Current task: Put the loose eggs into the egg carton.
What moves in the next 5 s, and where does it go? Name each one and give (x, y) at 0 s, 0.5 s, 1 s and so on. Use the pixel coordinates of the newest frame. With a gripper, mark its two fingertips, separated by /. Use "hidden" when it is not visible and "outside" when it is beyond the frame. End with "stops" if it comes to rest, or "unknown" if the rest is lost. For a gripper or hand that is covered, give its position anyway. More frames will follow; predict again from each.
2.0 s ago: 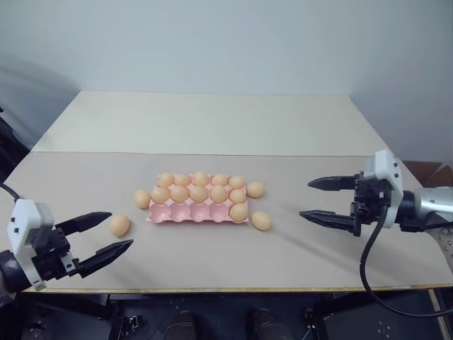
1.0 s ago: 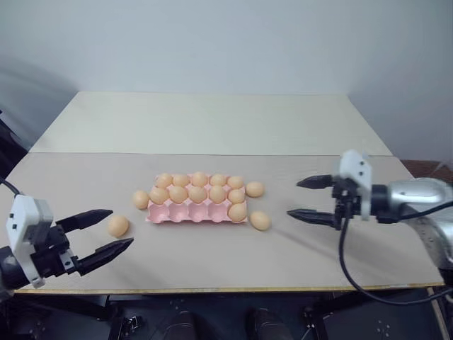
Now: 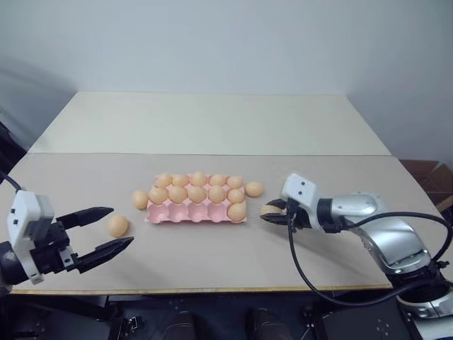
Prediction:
brown egg: (271, 212) (243, 208) (218, 212) stops
brown egg: (254, 189) hidden hidden (254, 189) (254, 189) (257, 184) (260, 178) (195, 195) (195, 210) stops
left gripper: (114, 210)/(134, 238) (115, 209)/(135, 237) (115, 209)/(134, 237) (104, 215)/(125, 242) (113, 205)/(132, 231) (115, 203)/(135, 230) (114, 203)/(134, 230) (118, 199)/(137, 227) (119, 200)/(137, 228) (108, 207)/(129, 231) (94, 214)/(120, 234)
right gripper: (265, 205)/(260, 217) (243, 186)/(234, 206) (225, 174)/(212, 202) (306, 197)/(299, 226) (272, 176)/(265, 203) (260, 171)/(254, 192) (258, 169)/(254, 184) (195, 184)/(190, 203) (197, 182)/(191, 212) (239, 171)/(230, 204) (277, 180)/(268, 212)

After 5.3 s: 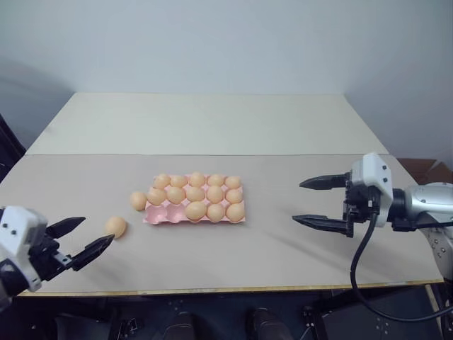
brown egg: (118, 226) (116, 226) (113, 225) (145, 217) (177, 209) stops
left gripper: (86, 218)/(115, 235) (94, 220)/(121, 228) (102, 224)/(126, 226) (138, 208)/(157, 217) (173, 193)/(188, 208) (140, 196)/(162, 217) (102, 206)/(128, 229) (100, 193)/(128, 206) (118, 187)/(144, 193) (127, 195)/(151, 198) (128, 196)/(150, 198)
right gripper: (299, 185)/(292, 217) (297, 183)/(290, 216) (296, 181)/(289, 215) (295, 185)/(287, 218) (294, 188)/(285, 221) (291, 186)/(283, 219) stops

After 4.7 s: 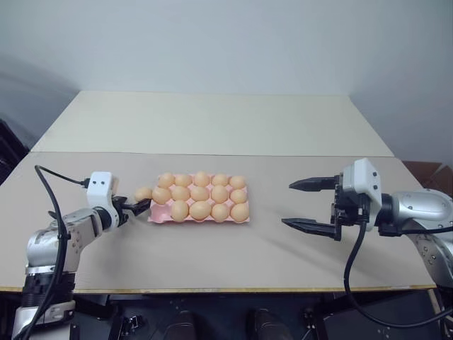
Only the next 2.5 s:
brown egg: (144, 196) (141, 198) (140, 199) (146, 204) (153, 209) (158, 212)
left gripper: (127, 198)/(151, 200) (130, 194)/(150, 197) (133, 191)/(151, 193) (132, 185)/(151, 192) (130, 179)/(151, 191) (118, 174)/(141, 191)

